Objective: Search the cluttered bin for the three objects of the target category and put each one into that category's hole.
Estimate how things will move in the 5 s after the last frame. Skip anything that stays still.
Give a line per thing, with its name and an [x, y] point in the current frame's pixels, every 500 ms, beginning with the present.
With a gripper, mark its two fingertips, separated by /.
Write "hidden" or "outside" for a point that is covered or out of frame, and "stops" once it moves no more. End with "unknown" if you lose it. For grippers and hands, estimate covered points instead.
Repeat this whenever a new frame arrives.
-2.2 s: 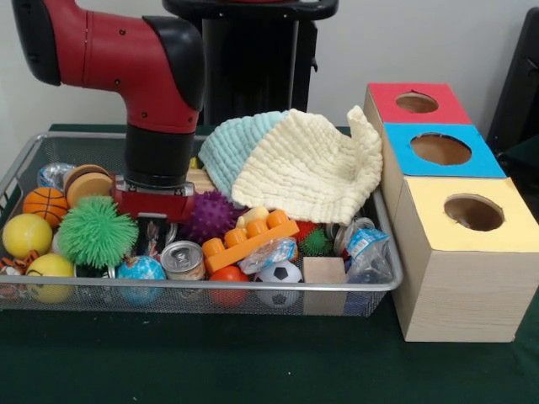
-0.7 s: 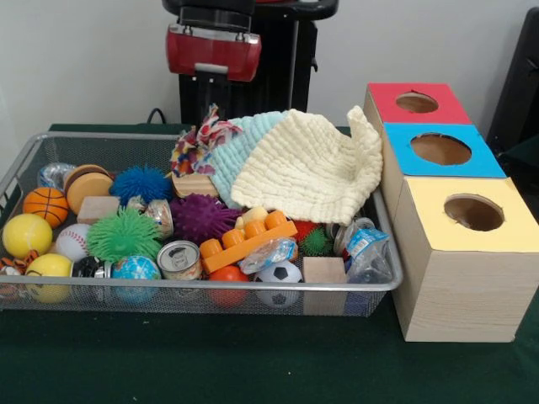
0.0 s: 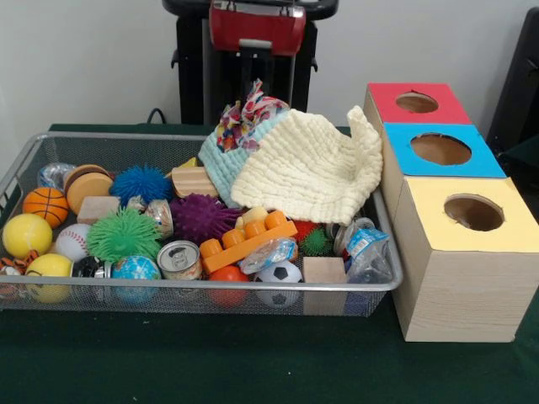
multicolored knotted rope toy: [248, 120] [287, 100] [342, 98] [380, 106] [405, 122] [440, 141] [480, 161] [481, 186] [475, 198] [476, 202] [477, 211]
gripper: [254, 109]/[253, 109] [294, 90]/[293, 90] [349, 88]/[348, 88] [381, 93]/[380, 93] [403, 110]/[402, 110] [434, 133]/[433, 133] [484, 147]/[482, 147] [486, 181]/[484, 181] [473, 196]/[472, 196] [475, 196]/[474, 196] [476, 214]/[475, 214]

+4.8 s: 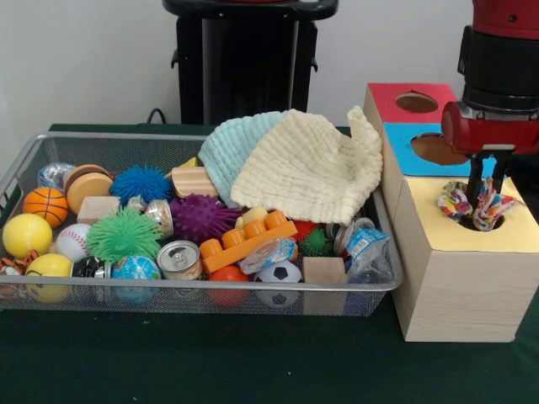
multicolored knotted rope toy: [478, 205] [476, 218] [472, 231] hidden hidden [471, 227] [474, 219] [474, 213] [471, 210] [468, 210] [466, 210]
gripper: [476, 208]/[475, 208] [465, 233]/[463, 233] [454, 246]/[453, 246] [473, 253]/[448, 253] [472, 250]/[447, 249] [475, 235]/[448, 234] [479, 213]/[449, 213] [452, 203]/[452, 203] [447, 196]/[444, 196] [461, 191]/[426, 188] [458, 192]/[423, 188]

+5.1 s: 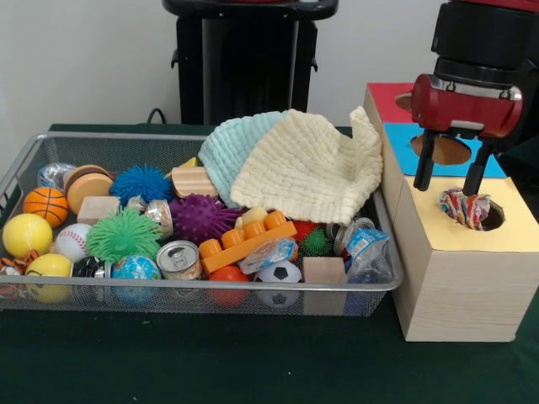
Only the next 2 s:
gripper: [458, 192]/[423, 189] [455, 176]/[419, 172] [470, 131]/[431, 126] [446, 116]/[446, 116] [450, 116]/[450, 116]

